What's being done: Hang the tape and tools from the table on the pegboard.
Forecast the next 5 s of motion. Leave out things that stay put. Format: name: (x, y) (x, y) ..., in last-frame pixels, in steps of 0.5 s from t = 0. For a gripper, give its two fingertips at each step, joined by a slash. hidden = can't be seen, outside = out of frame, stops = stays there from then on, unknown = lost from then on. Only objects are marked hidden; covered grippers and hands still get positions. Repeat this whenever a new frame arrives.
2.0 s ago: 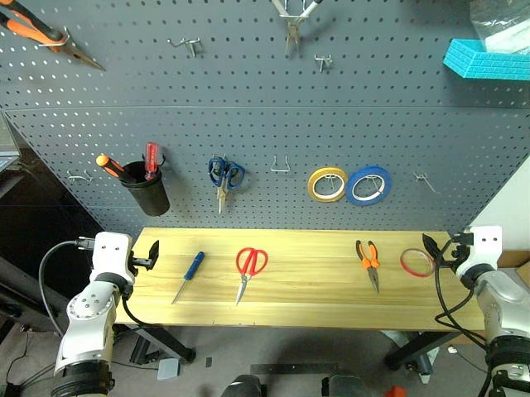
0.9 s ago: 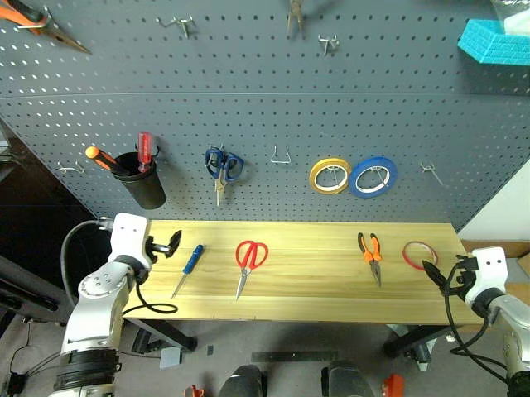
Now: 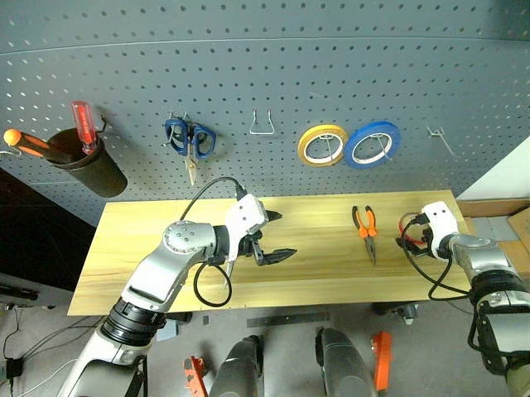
red tape roll: (416, 229) (414, 229) (417, 222) (454, 170) (456, 150) (457, 149) (447, 152) (442, 152) (438, 130) (444, 122) (435, 119)
orange and black pliers: (366, 232) (366, 231) (369, 225) (370, 217) (369, 214) (369, 214) (363, 214) (359, 214) (361, 213) hidden (359, 210)
red scissors: (234, 246) (234, 245) (231, 238) (229, 233) (227, 232) (227, 232) (223, 233) stops
blue screwdriver: hidden hidden hidden (165, 241) (161, 241) (159, 241) hidden (149, 243) hidden hidden hidden
left gripper: (297, 251)/(282, 216) (304, 258)/(291, 221) (303, 248)/(287, 213) (328, 231)/(311, 192) (324, 224)/(306, 186) (311, 220)/(293, 185) (287, 231)/(270, 198) (283, 232)/(268, 199) (278, 231)/(263, 197) (263, 237)/(251, 204) (263, 235)/(251, 202)
right gripper: (396, 240)/(424, 230) (399, 242)/(419, 233) (405, 235)/(417, 232) (423, 185)/(431, 182) (416, 169)/(438, 165) (408, 172)/(446, 165) (382, 177)/(431, 171) (380, 179)/(433, 170) (355, 169)/(406, 153) (313, 208)/(350, 185) (332, 206)/(365, 196)

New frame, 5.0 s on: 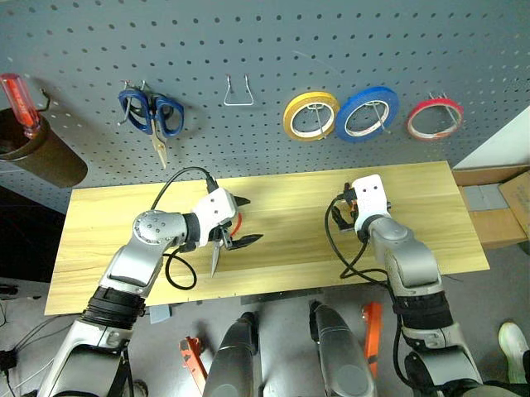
red tape roll: (435, 119) (430, 119) (431, 120) (434, 119) (430, 118) (434, 121) (425, 134) (408, 135) (404, 137) (403, 139) (405, 142)
orange and black pliers: (359, 210) (359, 210) (360, 208) (333, 182) (289, 138) (258, 81) (248, 54) (243, 48) (241, 62) (236, 54) (215, 55)
red scissors: (219, 232) (219, 232) (219, 232) (219, 232) (218, 232) (218, 233) (220, 239) (216, 244) (215, 245) (217, 244) (220, 243)
blue screwdriver: hidden hidden hidden hidden (145, 246) (145, 246) (149, 254) (147, 258) (147, 259) (149, 258) (153, 255)
left gripper: (263, 235)/(251, 202) (267, 236)/(255, 203) (267, 238)/(255, 205) (250, 229)/(231, 200) (221, 217)/(194, 192) (209, 201)/(176, 179) (205, 191)/(170, 169) (207, 179)/(172, 157) (206, 178)/(169, 160) (205, 170)/(168, 153) (205, 166)/(167, 149)
right gripper: (332, 206)/(365, 196) (348, 209)/(369, 206) (351, 208)/(368, 205) (322, 183)/(342, 180) (276, 141)/(300, 137) (242, 84)/(268, 79) (229, 52)/(262, 49) (224, 42)/(257, 42) (224, 60)/(253, 60) (219, 60)/(250, 58) (197, 64)/(230, 57)

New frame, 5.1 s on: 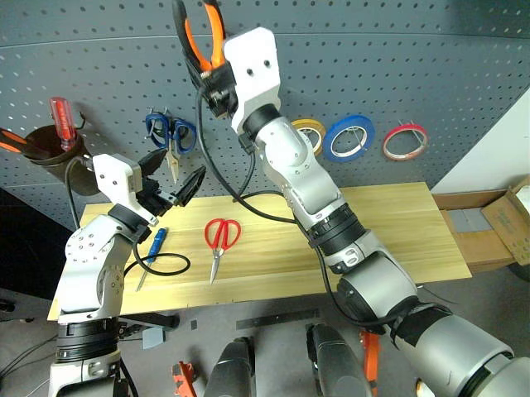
red tape roll: (405, 142) (407, 143) (407, 143) (407, 143) (407, 144) (407, 145) (410, 145) (415, 145) (418, 146) (421, 147) (423, 148)
orange and black pliers: (210, 56) (222, 79) (235, 99) (245, 114) (246, 114) (248, 114) (247, 114) (247, 112) (251, 112) (254, 112) (258, 112)
red scissors: (221, 243) (222, 243) (222, 243) (223, 242) (224, 243) (225, 244) (226, 242) (224, 233) (207, 202) (195, 175) (185, 154)
left gripper: (205, 165)/(167, 149) (207, 166)/(170, 148) (211, 166)/(174, 148) (214, 166)/(177, 147) (220, 200)/(190, 188) (226, 234)/(203, 229) (226, 254)/(213, 252) (224, 244)/(214, 241) (209, 217)/(197, 212) (197, 194)/(183, 187) (188, 177)/(172, 169)
right gripper: (191, 65)/(225, 57) (202, 75)/(241, 67) (209, 80)/(259, 70) (211, 70)/(263, 51) (224, 138)/(267, 115) (236, 206)/(270, 178) (246, 244)/(275, 215) (258, 238)/(287, 208) (261, 229)/(287, 193) (261, 225)/(285, 182) (260, 220)/(283, 173)

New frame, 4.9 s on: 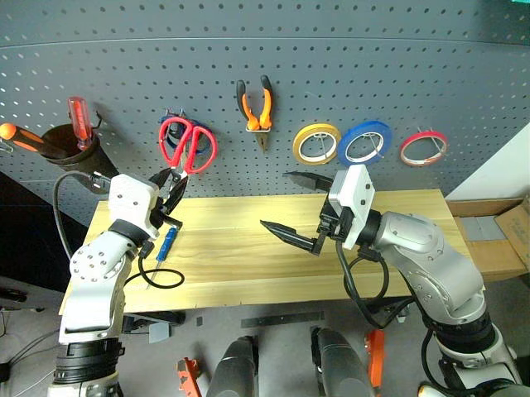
red tape roll: (423, 148) (423, 149) (420, 147) (426, 142) (413, 135) (419, 138) (416, 151) (412, 156) (410, 157) (411, 159) (398, 161)
orange and black pliers: (258, 112) (258, 112) (253, 112) (253, 106) (237, 104) (247, 103) (256, 114) (256, 123) (254, 125) (257, 129) (250, 134)
red scissors: (185, 153) (183, 160) (176, 153) (175, 148) (160, 149) (170, 146) (181, 151) (183, 156) (183, 158) (189, 159) (185, 164)
blue screwdriver: (163, 254) (163, 254) (161, 255) (160, 251) (155, 257) (135, 218) (83, 132) (25, 81) (60, 126) hidden (98, 162)
left gripper: (187, 175)/(172, 167) (190, 184)/(173, 175) (177, 233)/(147, 231) (170, 244)/(145, 242) (166, 241)/(153, 240) (146, 202)/(131, 203) (94, 108)/(70, 106) (17, 39)/(0, 43) (72, 82)/(34, 81) (145, 66)/(79, 52) (250, 193)/(214, 175)
right gripper: (260, 221)/(283, 174) (258, 218)/(282, 172) (243, 237)/(266, 195) (229, 240)/(256, 207) (226, 240)/(252, 206) (219, 235)/(240, 187) (228, 207)/(242, 154) (235, 197)/(249, 145) (237, 193)/(252, 142) (259, 187)/(277, 140) (310, 218)/(334, 184)

